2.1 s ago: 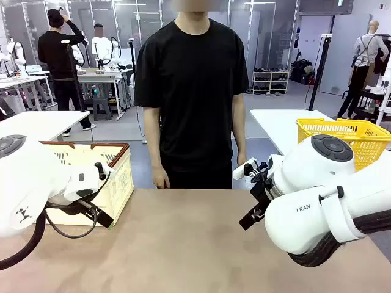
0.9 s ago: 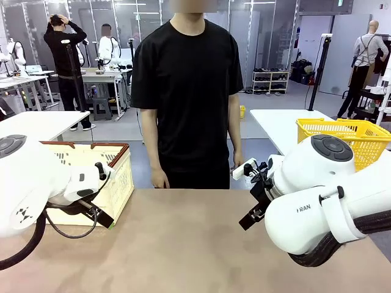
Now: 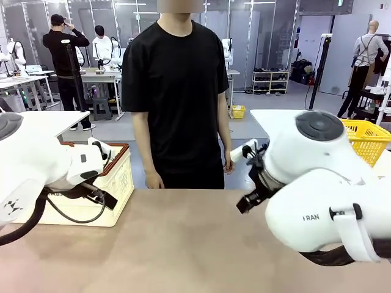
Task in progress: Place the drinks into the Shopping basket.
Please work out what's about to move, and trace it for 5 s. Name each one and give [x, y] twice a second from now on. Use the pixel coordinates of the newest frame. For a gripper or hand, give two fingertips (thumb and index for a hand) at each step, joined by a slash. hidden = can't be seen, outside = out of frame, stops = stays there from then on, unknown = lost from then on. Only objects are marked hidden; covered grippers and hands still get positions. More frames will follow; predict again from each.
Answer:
green and white soda can: hidden hidden hidden hidden hidden hidden [305, 105] [246, 127] [223, 169] [200, 211] [188, 235]
hand on the left: [164, 187]/[158, 194] [167, 187]/[162, 195] [195, 189]/[190, 196] [261, 149]/[265, 152] [316, 120]/[326, 120] [322, 126]/[330, 130] [305, 99]/[314, 106] [245, 118]/[253, 133] [230, 152]/[232, 165] [216, 186]/[210, 197] [208, 200]/[199, 208]
hand on the right: [225, 168]/[228, 174] [222, 162]/[225, 169] outside outside [255, 161]/[257, 166] outside outside [249, 167]/[251, 174] [246, 166]/[248, 171] [244, 164]/[245, 169] [243, 162]/[244, 167]
robot's left gripper: [113, 207]/[89, 194] [121, 187]/[89, 178] [122, 189]/[92, 180] [87, 203]/[57, 196] [73, 213]/[43, 208] stops
robot's right gripper: [270, 195]/[245, 210] [259, 166]/[226, 176] [261, 171]/[228, 180] [301, 200]/[269, 207] [313, 217]/[281, 221] stops

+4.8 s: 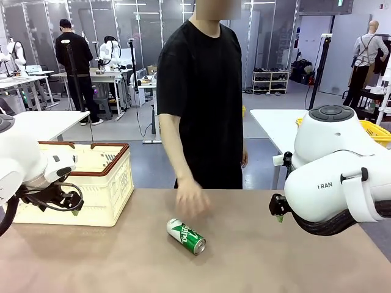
green and white soda can: [186, 236] [191, 233] [195, 231] [195, 231] [195, 231] [195, 231] [195, 231] [195, 231] [195, 232] [193, 233] [192, 234]
green and white soda can: hidden hidden hidden hidden hidden hidden [300, 100] [262, 115] [232, 128] hidden hidden
hand on the left: [208, 206]/[197, 215] [209, 191]/[202, 197] [207, 183]/[203, 187] [199, 184]/[195, 190] [189, 185]/[185, 191] [181, 185]/[177, 191] [180, 179]/[177, 185] [207, 148]/[211, 154] [225, 128]/[233, 133] [202, 146]/[206, 153] [179, 165]/[179, 173]
hand on the right: [242, 162]/[243, 167] [246, 162]/[246, 167] [253, 152]/[256, 156] [276, 125]/[284, 128] [314, 124]/[323, 129] [313, 117]/[322, 123] [300, 90]/[310, 98] [261, 106]/[271, 113] [231, 122]/[239, 128] [229, 138]/[235, 144] [227, 154]/[231, 160]
robot's left gripper: [76, 212]/[47, 208] [86, 216]/[60, 207] [128, 228]/[113, 208] [155, 215]/[153, 193] [165, 214]/[166, 193] [164, 213]/[165, 192] [175, 216]/[191, 197] [179, 218]/[202, 205] [182, 220]/[203, 207] [185, 229]/[203, 214] [181, 238]/[199, 223]

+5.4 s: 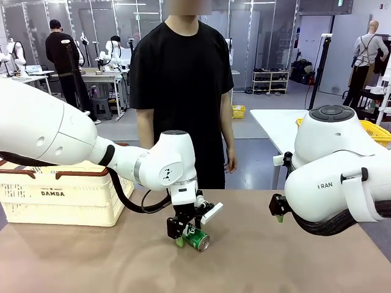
green and white soda can: [191, 234] [192, 235] [192, 234] [196, 207] [199, 167] [201, 153] [201, 154] [200, 154] [154, 158] [100, 162] [83, 161]
green and white soda can: hidden hidden [162, 184] [165, 184] [175, 184] [186, 184] [194, 184] [191, 184] [185, 184] [177, 184] [175, 185]
hand on the left: [160, 179]/[157, 189] [156, 179]/[152, 189] [159, 180]/[156, 190] [167, 181]/[162, 190] [177, 181]/[172, 190] [187, 181]/[183, 190] [195, 181]/[192, 189] [192, 180]/[189, 189] [186, 180]/[183, 189] [178, 180]/[175, 189] [176, 181]/[173, 190]
hand on the right: [225, 167]/[228, 173] [221, 166]/[223, 172] [221, 165]/[223, 171] [227, 165]/[228, 171] [234, 164]/[235, 171] [243, 165]/[243, 172] [250, 167]/[250, 173] [248, 167]/[248, 174] [244, 168]/[243, 174] [237, 169]/[237, 174] [234, 168]/[235, 174]
robot's left gripper: [183, 242]/[200, 227] [189, 240]/[198, 232] [189, 241]/[199, 231] [194, 217]/[204, 207] [198, 169]/[208, 160] [199, 161]/[209, 151] [199, 161]/[209, 151] [199, 161]/[209, 152] [160, 158]/[170, 149] [102, 173]/[110, 161] [79, 168]/[86, 157]

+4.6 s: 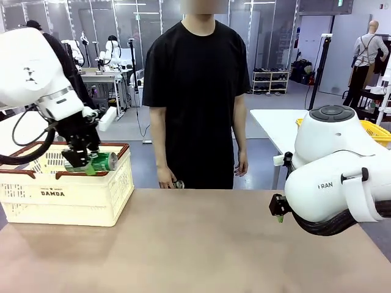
green and white soda can: [90, 162] [81, 160] [74, 159] [74, 159] [75, 156] [77, 153] [78, 154] [80, 163] [83, 170] [84, 171] [86, 182]
green and white soda can: [175, 184] [175, 185] [176, 185] [182, 185] [187, 185] [188, 185] [185, 184] [180, 185] [177, 186] stops
hand on the left: [176, 180]/[173, 189] [176, 181]/[173, 190] [176, 182]/[173, 190] [182, 181]/[180, 190] [187, 181]/[185, 190] [188, 181]/[185, 190] [185, 181]/[182, 189] [180, 181]/[177, 190] [177, 182]/[174, 191] [176, 184]/[171, 192] [175, 185]/[171, 193]
robot's left gripper: [95, 173]/[103, 161] [76, 167]/[84, 156] [76, 169]/[84, 158] [76, 169]/[84, 158] [76, 164]/[84, 153] [75, 159]/[83, 150] [79, 160]/[87, 153] [79, 171]/[86, 164] [83, 177]/[90, 170] [84, 178]/[91, 171] [86, 186]/[93, 180]

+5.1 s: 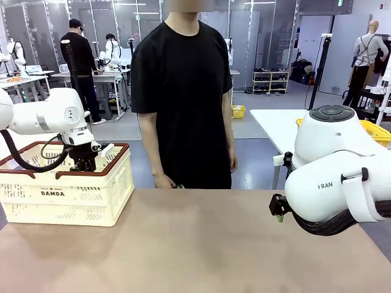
green and white soda can: [87, 185] [89, 195] stops
green and white soda can: [175, 188] [173, 188] [175, 188] [180, 187] [177, 187] [173, 186] [170, 186] [169, 185] [190, 179] [236, 180] [289, 208]
hand on the left: [175, 185]/[170, 193] [172, 186]/[168, 193] [174, 185]/[170, 193] [180, 185]/[175, 192] [176, 184]/[172, 192] [173, 183]/[169, 191] [169, 183]/[166, 191] [169, 182]/[165, 191] [191, 174]/[191, 183] [235, 173]/[243, 181] [284, 196]/[294, 203]
robot's left gripper: [86, 189]/[93, 182] [88, 199]/[94, 192] [90, 202]/[96, 195] [90, 201]/[97, 193] [89, 201]/[98, 191] [86, 192]/[96, 181] [84, 191]/[95, 179] [84, 192]/[95, 180] [83, 189]/[94, 177] [67, 171]/[79, 157] [47, 174]/[63, 156]

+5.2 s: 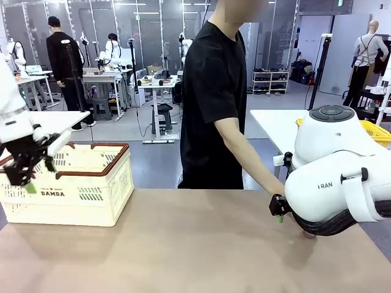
blue drink can: hidden hidden hidden hidden hidden hidden [260, 114] [231, 125] [214, 131] [199, 133] [197, 132]
hand on the left: [303, 206]/[315, 211] [293, 200]/[300, 208] [224, 184]/[219, 188] [219, 182]/[214, 185] [214, 179]/[209, 182] [230, 154]/[229, 159] [244, 122]/[246, 130] [229, 121]/[234, 128] [210, 127]/[217, 134] [198, 126]/[204, 139] [195, 125]/[202, 137]
hand on the right: outside outside [251, 161]/[253, 166] [290, 147]/[295, 152] [329, 133]/[337, 138] [311, 108]/[321, 114] [261, 103]/[272, 109] [236, 114]/[245, 122] [225, 131]/[231, 141] [223, 166]/[226, 173] [221, 167]/[223, 173]
robot's left gripper: [35, 190]/[54, 170] [11, 230]/[36, 206] [11, 233]/[38, 210] stops
robot's right gripper: [313, 215]/[281, 219] [313, 215]/[281, 219] [313, 215]/[281, 219] [324, 201]/[291, 206] [349, 188]/[317, 193] [342, 187]/[311, 189] [340, 191]/[310, 192] [337, 202]/[308, 202] [335, 207]/[307, 207] [332, 207]/[306, 207] [325, 210]/[312, 210]

